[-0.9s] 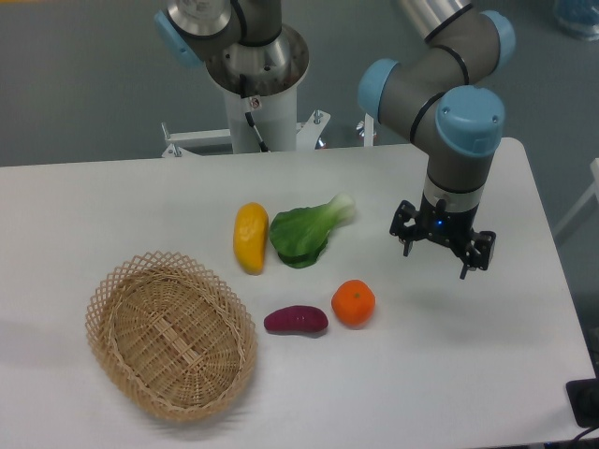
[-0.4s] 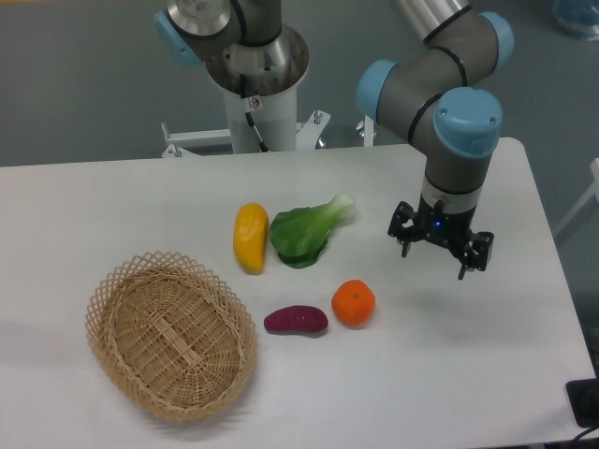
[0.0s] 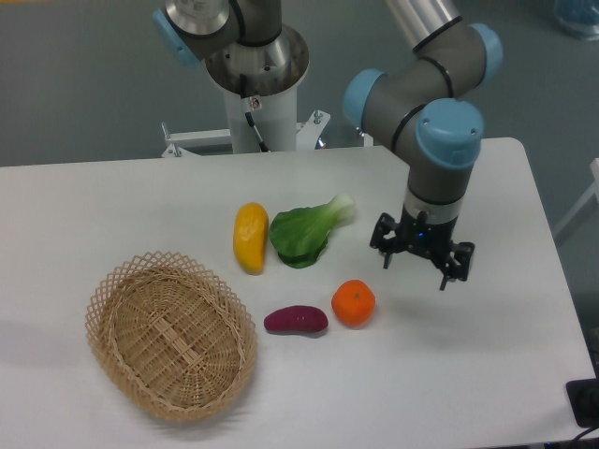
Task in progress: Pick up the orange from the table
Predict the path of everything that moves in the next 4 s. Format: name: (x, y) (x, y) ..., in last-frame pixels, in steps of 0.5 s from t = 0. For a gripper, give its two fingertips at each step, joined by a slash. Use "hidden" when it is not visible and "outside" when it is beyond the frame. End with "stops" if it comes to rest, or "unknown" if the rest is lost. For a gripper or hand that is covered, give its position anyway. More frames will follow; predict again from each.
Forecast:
orange: (353, 302) (353, 302) (353, 302) (353, 302) (349, 302) (367, 301) (384, 300) (402, 297) (419, 294)
gripper: (444, 284)/(392, 265) (398, 287)/(350, 267) (381, 299)/(335, 278) (374, 312)/(330, 289) (360, 307)/(343, 299) (379, 306)/(361, 297) (395, 304)/(376, 295) (403, 301)/(384, 292) (432, 299)/(412, 289)

